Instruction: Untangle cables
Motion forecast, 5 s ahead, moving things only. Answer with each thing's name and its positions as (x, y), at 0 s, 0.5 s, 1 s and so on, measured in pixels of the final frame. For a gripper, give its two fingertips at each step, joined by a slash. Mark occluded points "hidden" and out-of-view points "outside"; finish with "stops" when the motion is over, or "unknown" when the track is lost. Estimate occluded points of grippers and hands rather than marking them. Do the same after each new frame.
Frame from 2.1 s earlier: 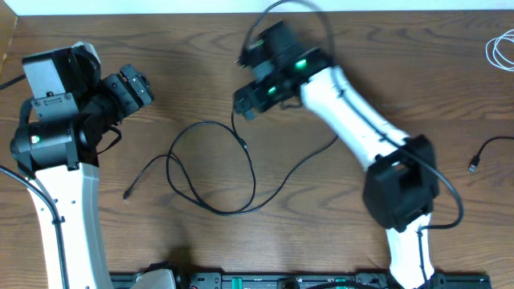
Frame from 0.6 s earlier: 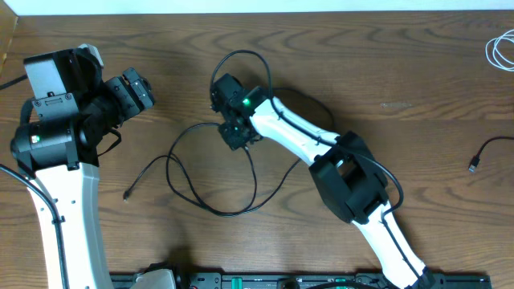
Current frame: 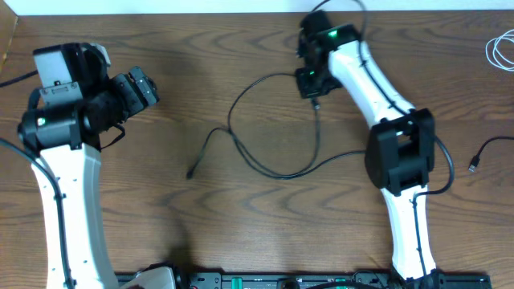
long black cable: (299, 131) (301, 129) (301, 129) (301, 129) (305, 127) (309, 124) (313, 122) (316, 119) (316, 119) (316, 119) (320, 117)
robot's left gripper: (118, 106)/(153, 85) (126, 96)/(159, 76) (116, 95)/(149, 74) (108, 99)/(140, 77) stops
robot's right gripper: (310, 94)/(310, 94) (282, 94)/(304, 88) (207, 119)/(234, 108) (192, 132)/(222, 125) (204, 139)/(216, 136) (246, 108)/(246, 108) (318, 78)/(318, 78) (318, 79)/(333, 77) (301, 87)/(320, 84) (304, 89)/(312, 88) (316, 92)/(316, 92)

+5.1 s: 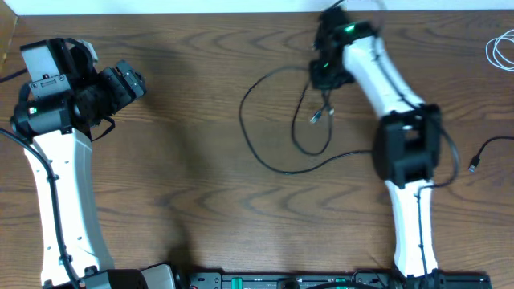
long black cable: (322, 116) (413, 77) (452, 99) (457, 106) (463, 113) (466, 117) (466, 117) (466, 117) (463, 116) (471, 121) (489, 129)
coiled white cable: (501, 51) (501, 51) (501, 51) (501, 50) (501, 49) (501, 48) (500, 47) (500, 47) (500, 47) (501, 44) (503, 40)
robot's right gripper: (326, 81)/(326, 81) (498, 1)/(498, 1) outside outside outside (429, 87)/(448, 91) (407, 105)/(422, 109) (408, 110)/(415, 112) (403, 107)/(410, 109) (400, 110)/(400, 110) (490, 77)/(490, 77)

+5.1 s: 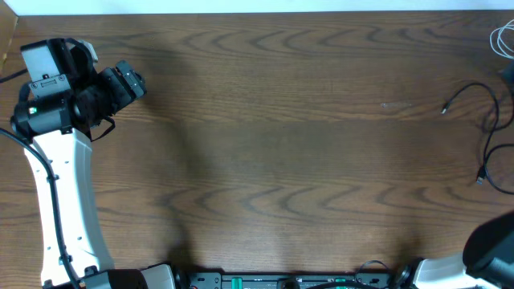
robot's right gripper: outside outside outside (500, 62)/outside (390, 56)/(431, 60) (404, 58)/(458, 58) (418, 70)/(477, 69) (405, 89)/(460, 88) (398, 97)/(452, 89) (387, 146)/(437, 140) (381, 160)/(429, 154)

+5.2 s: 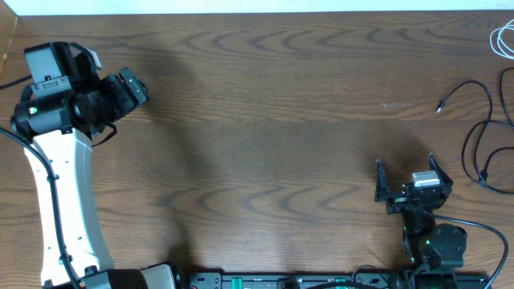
robot's left gripper: (112, 111)/(144, 88) (112, 111)/(144, 88) (112, 111)/(144, 88) (114, 100)/(149, 81) (152, 93)/(194, 95) (152, 137)/(193, 139) (156, 154)/(196, 157) (157, 161)/(197, 164) stops

